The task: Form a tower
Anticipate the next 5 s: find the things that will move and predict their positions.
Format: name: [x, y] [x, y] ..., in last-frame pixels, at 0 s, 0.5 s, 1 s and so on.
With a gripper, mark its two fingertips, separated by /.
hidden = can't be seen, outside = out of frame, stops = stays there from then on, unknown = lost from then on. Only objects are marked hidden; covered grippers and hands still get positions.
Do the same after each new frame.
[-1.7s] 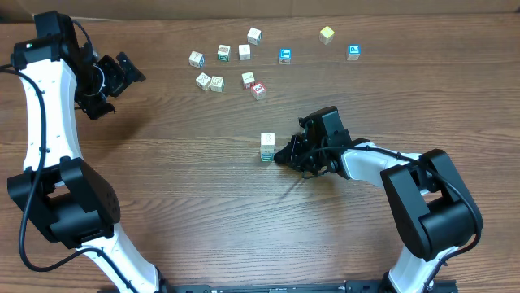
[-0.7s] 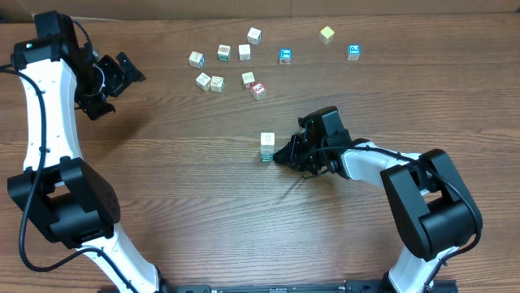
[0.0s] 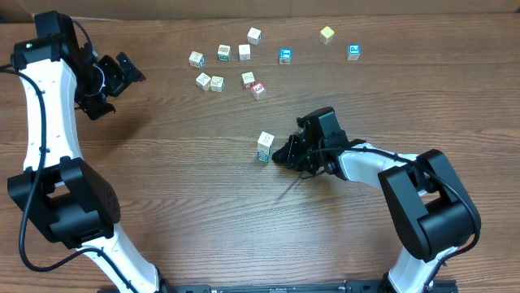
robot's right gripper: [276, 158]/[276, 158] [275, 152]/[275, 152] stops

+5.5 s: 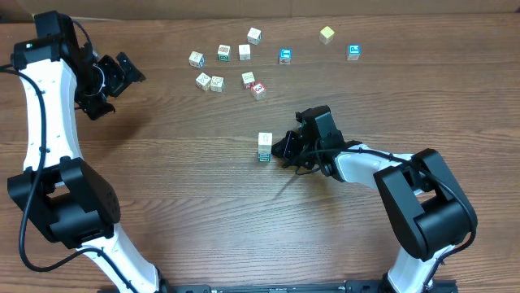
robot's left gripper: [116, 107]/[143, 80] [116, 107]/[143, 80] [116, 107]/[143, 80] [116, 107]/[143, 80] [116, 107]/[143, 80] [116, 107]/[143, 80] [112, 109]/[141, 81] [119, 84]/[152, 66] [111, 70]/[148, 54] [135, 121]/[168, 108] [139, 148]/[173, 138]
robot's right gripper: [274, 150]/[274, 150] [295, 134]/[295, 134] [325, 99]/[346, 119] [355, 100]/[378, 123] [373, 104]/[397, 129] stops

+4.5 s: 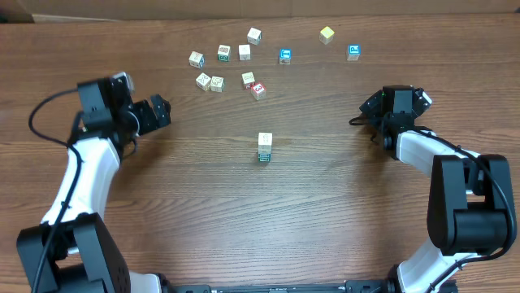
robot's left gripper: [135, 121]/[168, 108] [139, 148]/[173, 138] [144, 171]/[179, 164] [144, 178]/[181, 172] [133, 182]/[172, 175] [131, 173]/[173, 170] stops
robot's right gripper: [373, 104]/[397, 129] [373, 104]/[397, 129] [373, 104]/[397, 129] [373, 104]/[397, 129] [374, 105]/[398, 130] [374, 105]/[398, 130] [374, 105]/[398, 130] [374, 105]/[398, 130] [374, 105]/[398, 130] [376, 108]/[400, 133] [413, 106]/[447, 134]

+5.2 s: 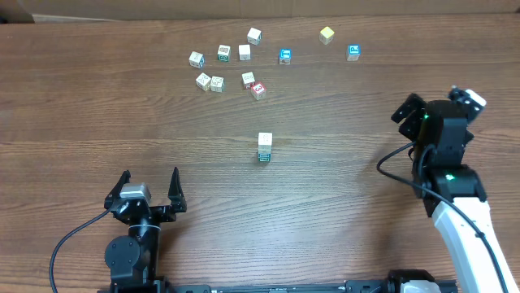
robot's right gripper: [410, 100]/[447, 124] [374, 141]/[412, 149] [366, 160]/[402, 166] [357, 172]/[392, 176] [357, 178]/[392, 181] [358, 178]/[395, 178] [364, 167]/[406, 163] [364, 167]/[408, 159] stops

